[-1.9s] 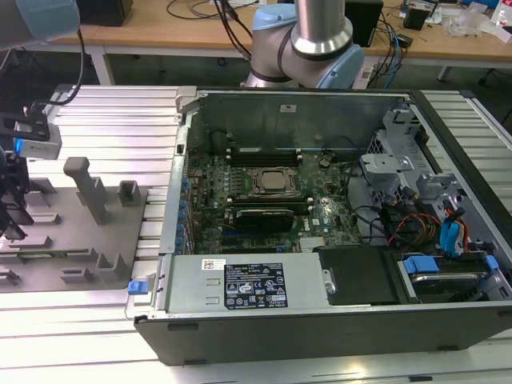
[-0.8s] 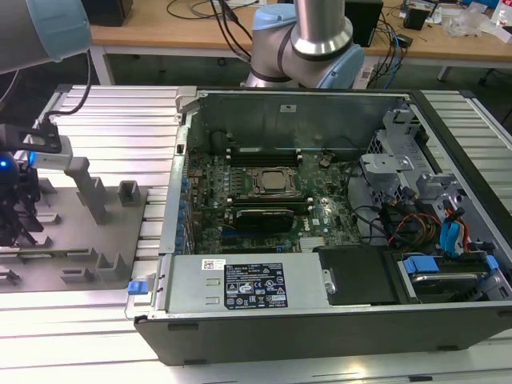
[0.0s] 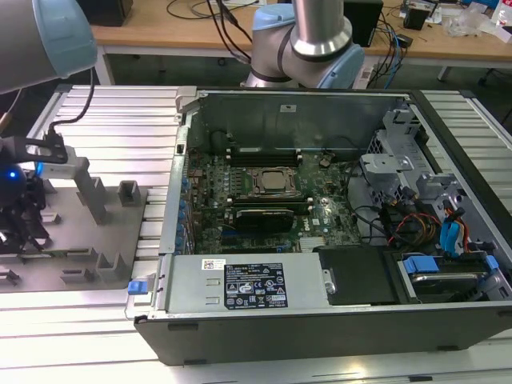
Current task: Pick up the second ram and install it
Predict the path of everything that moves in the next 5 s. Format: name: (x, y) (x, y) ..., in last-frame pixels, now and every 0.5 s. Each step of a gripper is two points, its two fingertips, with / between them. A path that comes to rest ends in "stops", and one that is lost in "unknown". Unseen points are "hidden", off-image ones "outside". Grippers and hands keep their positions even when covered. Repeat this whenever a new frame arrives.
gripper: (42, 237)/(36, 249) (46, 241)/(41, 253) (47, 244)/(42, 256) (49, 246)/(44, 258) (49, 247)/(45, 259) (48, 252)/(46, 255) (48, 252)/(47, 254) (48, 252)/(47, 254) (46, 251)/(45, 253) (43, 247)/(42, 249) (41, 244)/(40, 246)

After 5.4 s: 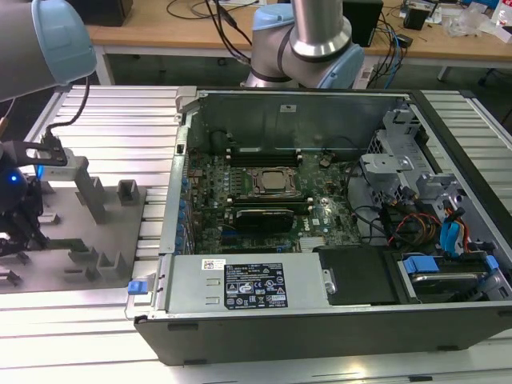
green RAM stick: (36, 245) (33, 240) (30, 236) (28, 233) (25, 230) (23, 227) (21, 224) (19, 221) (15, 218) (12, 213) (9, 208)
gripper: (39, 242)/(38, 244) (35, 237)/(34, 240) (33, 234)/(31, 236) (30, 231)/(29, 233) (27, 228)/(26, 231) (25, 225)/(24, 227) (22, 222)/(21, 225) (20, 220)/(19, 222) (17, 216)/(16, 218) (12, 211)/(11, 213) (9, 207)/(8, 209)

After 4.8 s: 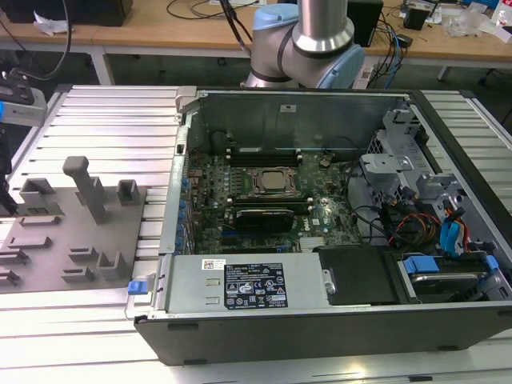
green RAM stick: (10, 210) (7, 206) (5, 201) (4, 193) (2, 185) (1, 177) (1, 168) (1, 159) (1, 147) (1, 137) (1, 130)
gripper: (10, 208)/(9, 210) (8, 205)/(6, 207) outside outside outside outside outside outside outside outside outside

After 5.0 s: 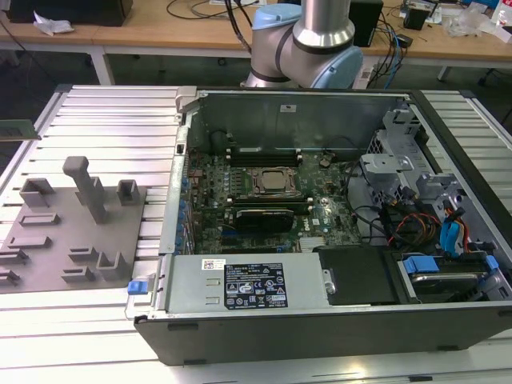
green RAM stick: (1, 130) (1, 130) (2, 130) (14, 131) (31, 131) (54, 131) (77, 131) (100, 131) (121, 131) (138, 131) (152, 131)
gripper: outside outside outside (19, 128)/(18, 130) (38, 128)/(37, 130) (58, 128)/(57, 131) (81, 129)/(80, 131) (110, 129)/(110, 131) (128, 129)/(128, 131) (144, 129)/(144, 131) (161, 129)/(160, 131)

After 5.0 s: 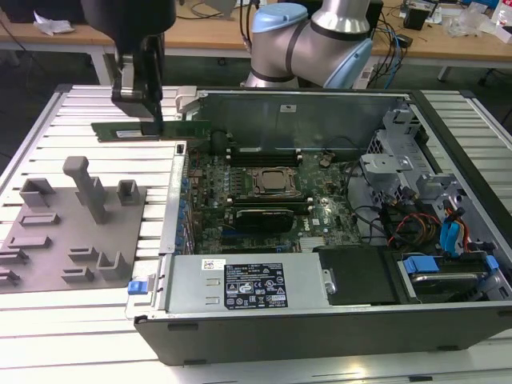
green RAM stick: (152, 131) (173, 131) (190, 131) (204, 131) (220, 131) (236, 129) (248, 126) (255, 124) (265, 121) (286, 121) (298, 125)
gripper: (161, 129)/(160, 131) (179, 129)/(178, 131) (197, 129)/(197, 131) (213, 129)/(213, 131) (228, 129)/(228, 131) (246, 128)/(246, 130) (250, 123)/(250, 125) (256, 121)/(256, 122) (270, 120)/(270, 121) (287, 119)/(287, 121) (293, 122)/(294, 123)

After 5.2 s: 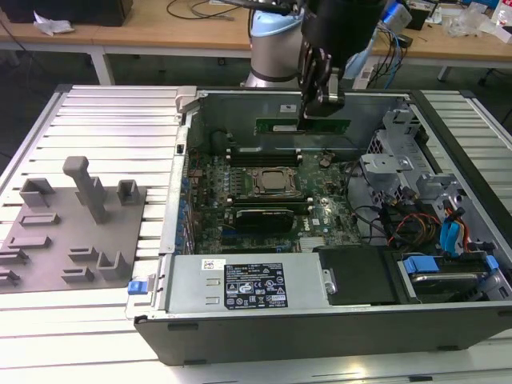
green RAM stick: (302, 126) (306, 130) (306, 127) (305, 124) (304, 127) (304, 130) (304, 133) (303, 136) (303, 138) stops
gripper: (303, 125)/(303, 127) (307, 128)/(307, 130) (307, 128)/(307, 130) (306, 123)/(306, 125) (305, 126)/(306, 128) (304, 130)/(305, 132) (304, 133)/(304, 135) (303, 135)/(304, 137) (303, 137)/(303, 139) stops

